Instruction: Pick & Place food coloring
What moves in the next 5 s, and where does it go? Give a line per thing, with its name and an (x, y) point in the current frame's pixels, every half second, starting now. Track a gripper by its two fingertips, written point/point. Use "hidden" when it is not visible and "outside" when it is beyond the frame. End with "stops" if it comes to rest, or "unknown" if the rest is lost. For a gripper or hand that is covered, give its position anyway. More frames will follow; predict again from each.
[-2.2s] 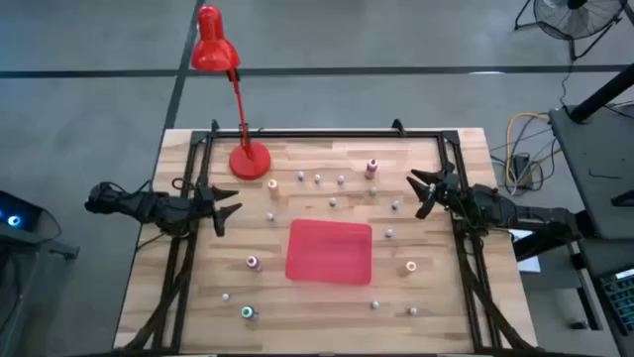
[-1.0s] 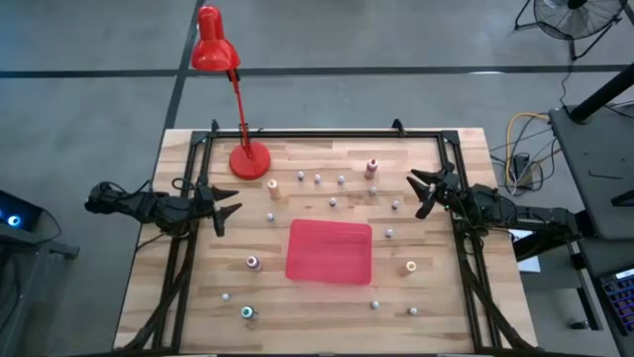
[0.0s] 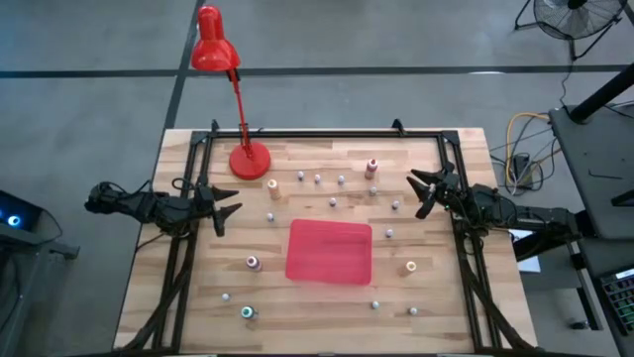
robot's right gripper: (406, 177)/(410, 172) (407, 176)/(413, 164) (401, 160)/(411, 143) (396, 164)/(408, 151) (395, 180)/(409, 167) (399, 190)/(414, 182) (393, 202)/(407, 195) (389, 210)/(403, 202) (388, 211)/(400, 204) (391, 210)/(399, 205) (393, 206)/(396, 205)

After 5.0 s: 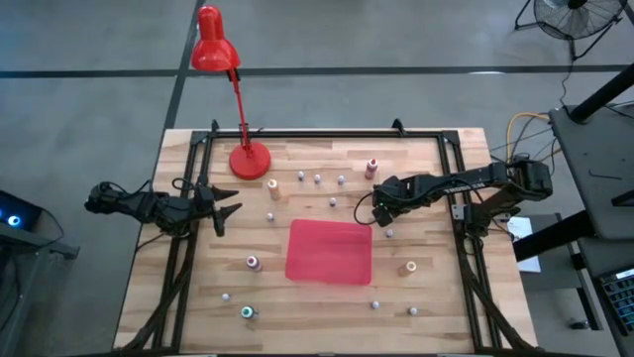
robot's right gripper: (393, 206)/(396, 205) (395, 202)/(398, 200) (387, 189)/(389, 186) (384, 207)/(385, 203) (370, 219)/(370, 216) (356, 232)/(356, 228) (355, 242)/(355, 238) (355, 245)/(356, 241) (354, 247)/(354, 243) (355, 247)/(356, 238) (353, 244)/(355, 230)

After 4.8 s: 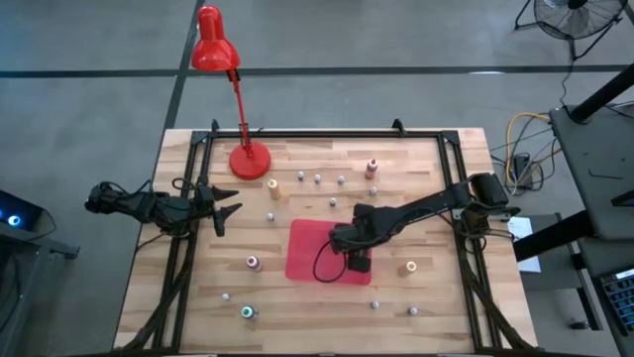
robot's right gripper: (354, 246)/(356, 234) (353, 240)/(356, 223) (357, 218)/(368, 198) (373, 217)/(389, 198) (385, 229)/(401, 214) (387, 238)/(400, 221) (384, 243)/(396, 226) (382, 244)/(393, 227) (383, 242)/(392, 229) (386, 241)/(391, 232) (387, 238)/(390, 234)

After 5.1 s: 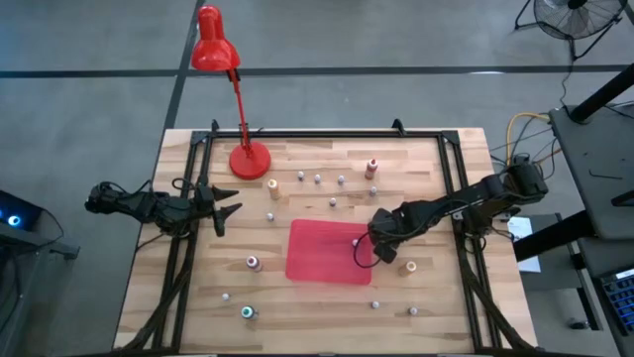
robot's right gripper: (389, 237)/(391, 234) (392, 234)/(394, 231) (384, 228)/(386, 225) (366, 235)/(367, 231) (355, 251)/(355, 247) (346, 254)/(344, 251) (351, 250)/(350, 247) (354, 250)/(352, 247) (355, 253)/(354, 249) (357, 254)/(354, 248) (356, 250)/(353, 239)

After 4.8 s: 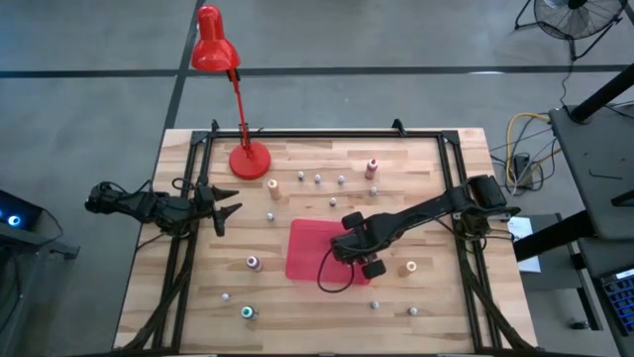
robot's right gripper: (359, 253)/(355, 245) (350, 247)/(348, 234) (359, 249)/(363, 235) (371, 278)/(377, 256) (401, 308)/(401, 282) (415, 323)/(415, 298) (413, 318)/(415, 294) (410, 320)/(413, 296) (410, 318)/(413, 295) (412, 318)/(414, 301) (413, 315)/(414, 304)

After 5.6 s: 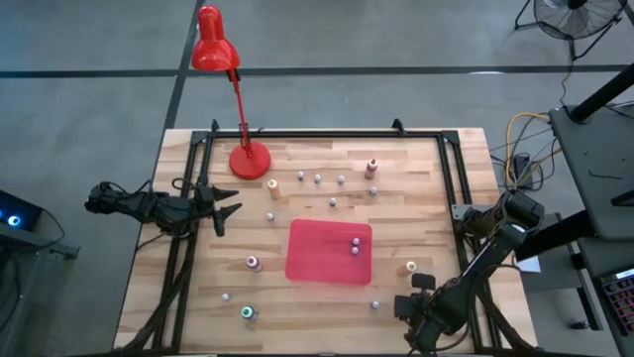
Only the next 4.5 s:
robot's right gripper: (413, 315)/(413, 311) (405, 311)/(405, 306) (375, 280)/(375, 275) (358, 258)/(358, 254) (348, 262)/(346, 258) (353, 263)/(351, 260) (352, 263)/(350, 260) (355, 262)/(353, 259) (356, 264)/(353, 256) (355, 260)/(350, 249)

